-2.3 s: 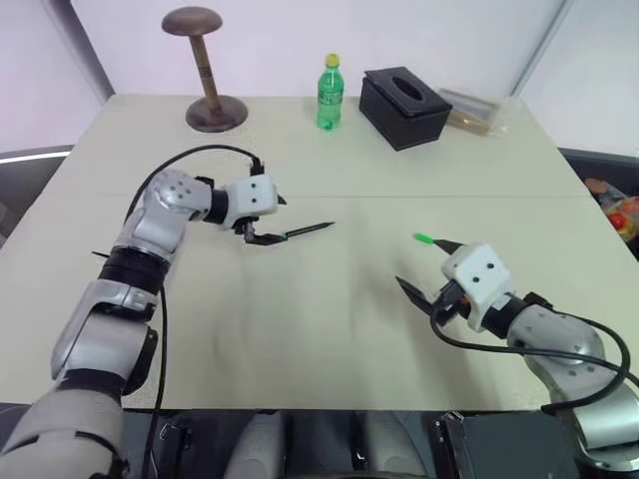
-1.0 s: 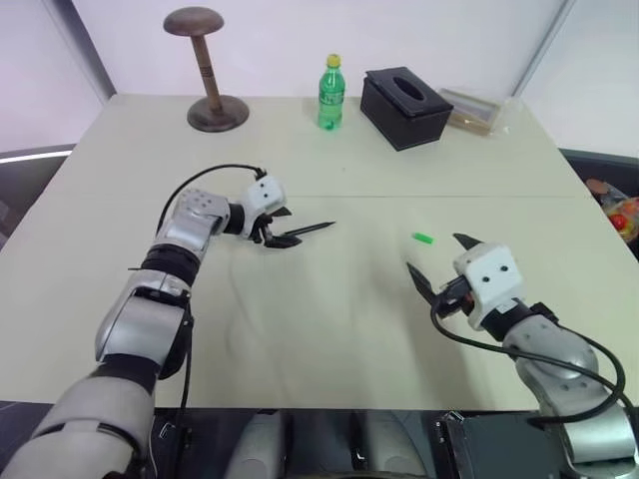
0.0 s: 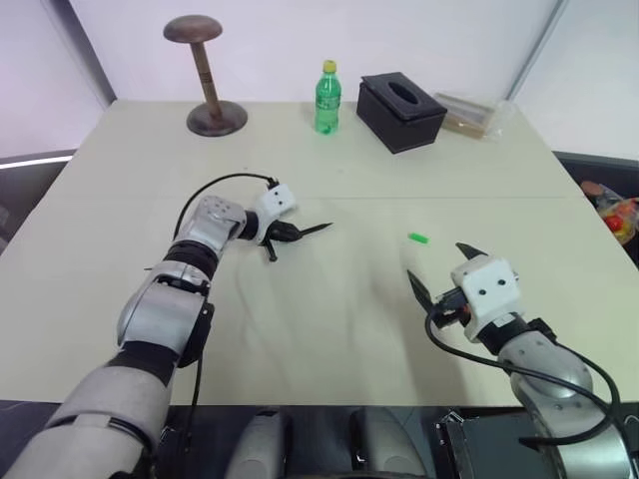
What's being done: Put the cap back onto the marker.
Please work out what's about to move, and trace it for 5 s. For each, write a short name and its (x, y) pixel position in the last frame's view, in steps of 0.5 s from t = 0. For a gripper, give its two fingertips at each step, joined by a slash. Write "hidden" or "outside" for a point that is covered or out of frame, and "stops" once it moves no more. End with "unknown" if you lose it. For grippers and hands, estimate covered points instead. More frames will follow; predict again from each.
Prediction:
black marker: (307, 231) (321, 221) (341, 209) (352, 199) (350, 195) (346, 199) (352, 205) (369, 206) (373, 210) stops
green marker cap: (423, 238) (423, 238) (423, 238) (423, 238) (423, 238) (428, 234) (433, 230) (426, 228) (422, 223) (417, 223) (415, 225)
left gripper: (303, 236)/(300, 231) (316, 226)/(313, 220) (332, 214)/(329, 207) (340, 205)/(337, 198) (336, 201)/(333, 194) (333, 204)/(330, 198) (339, 209)/(338, 203) (355, 208)/(355, 202) (358, 211)/(358, 205) stops
right gripper: (407, 269)/(455, 243) (411, 260)/(452, 234) (415, 250)/(445, 222) (413, 248)/(436, 219) (410, 248)/(424, 229) (420, 236)/(425, 229) (425, 232)/(429, 225) (418, 231)/(423, 223) (415, 226)/(420, 218) (410, 226)/(415, 217) (408, 228)/(413, 219)

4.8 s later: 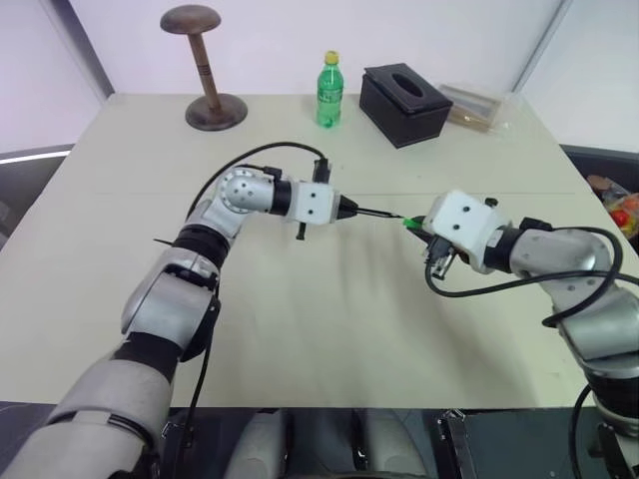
black marker: (372, 213) (374, 215) (376, 215) (377, 215) (377, 217) (375, 224) (371, 232) (370, 235) (369, 232) (371, 229) (382, 234)
green marker cap: (414, 225) (417, 225) (419, 223) (416, 223) (411, 225) (404, 231) (399, 239) (398, 242) (397, 239) (394, 235) hidden
left gripper: (358, 213)/(358, 208) (359, 214)/(359, 209) (360, 214)/(360, 209) (361, 214)/(361, 209) (362, 216)/(362, 211) (360, 223)/(361, 218) (357, 231)/(358, 225) (356, 234)/(358, 228) (355, 232)/(357, 226) (356, 228)/(358, 222) (368, 234)/(370, 227)
right gripper: (407, 228)/(412, 219) (410, 228)/(415, 219) (412, 226)/(417, 217) (409, 226)/(414, 217) (404, 228)/(409, 218) (398, 234)/(402, 225) (393, 243)/(397, 234) (391, 246)/(395, 236) (390, 242)/(394, 233) (384, 243)/(390, 228) (377, 262)/(390, 227)

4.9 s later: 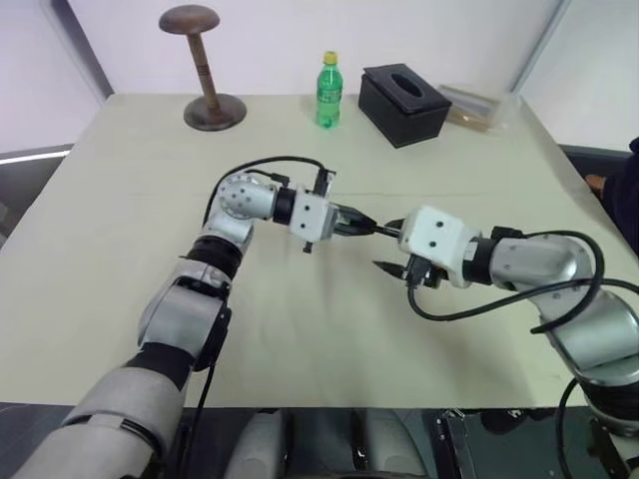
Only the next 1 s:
black marker: (389, 232) (352, 242) (303, 235)
green marker cap: hidden (379, 247) (323, 223)
left gripper: (375, 232)/(377, 225) (338, 242)/(340, 236) (294, 244)/(291, 238)
right gripper: (372, 261)/(384, 226) (397, 262)/(411, 231) (394, 284)/(415, 258)

